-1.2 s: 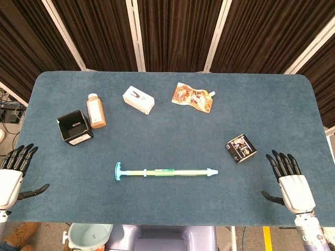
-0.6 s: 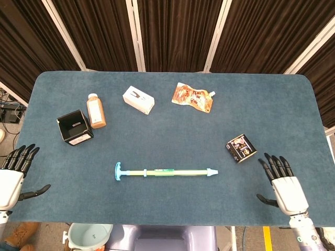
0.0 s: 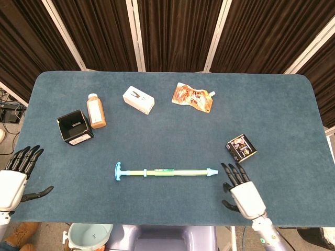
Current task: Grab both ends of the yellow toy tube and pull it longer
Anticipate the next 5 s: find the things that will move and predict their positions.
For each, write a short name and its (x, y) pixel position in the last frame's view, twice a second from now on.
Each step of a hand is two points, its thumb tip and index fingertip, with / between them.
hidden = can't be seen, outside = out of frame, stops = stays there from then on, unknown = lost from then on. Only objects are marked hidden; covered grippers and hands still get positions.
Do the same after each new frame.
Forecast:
left robot hand: (53, 187)/(43, 149) (52, 185)/(41, 147) (52, 182)/(40, 145) (52, 180)/(40, 143) (53, 179)/(42, 142) (57, 180)/(48, 144) (82, 171)/(79, 156) (113, 174)/(110, 159) (128, 180)/(126, 165) (131, 178)/(130, 167) (128, 174)/(129, 167)
right robot hand: (222, 201)/(225, 191) (205, 191)/(204, 181) (195, 182)/(192, 170) (194, 177)/(191, 164) (199, 175)/(197, 163) (200, 176)/(198, 164) (199, 179)/(197, 167) (199, 179)/(196, 168) (197, 180)/(195, 168) (197, 178)/(196, 167) (200, 174)/(199, 163)

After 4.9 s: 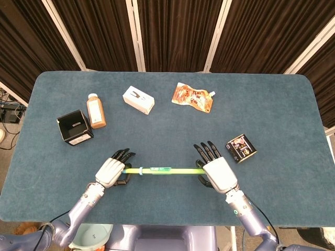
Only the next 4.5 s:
yellow toy tube with blue handle: (164, 170) (166, 168) (167, 166) (167, 164) (167, 162) (166, 162) (167, 162) (168, 163) (169, 162) (171, 162)
left robot hand: (129, 174)/(130, 167) (126, 174)/(127, 167) (121, 175)/(121, 168) (113, 176)/(113, 170) (105, 179)/(106, 173) (101, 182)/(102, 176) (100, 185)/(101, 179) (102, 187)/(102, 180) (102, 186)/(106, 174) (94, 184)/(101, 159)
right robot hand: (198, 176)/(197, 165) (204, 170)/(204, 159) (210, 165)/(210, 155) (217, 159)/(218, 149) (225, 153)/(226, 143) (232, 146)/(233, 136) (237, 141)/(237, 131) (239, 139)/(239, 129) (239, 144)/(239, 126) (237, 162)/(235, 130)

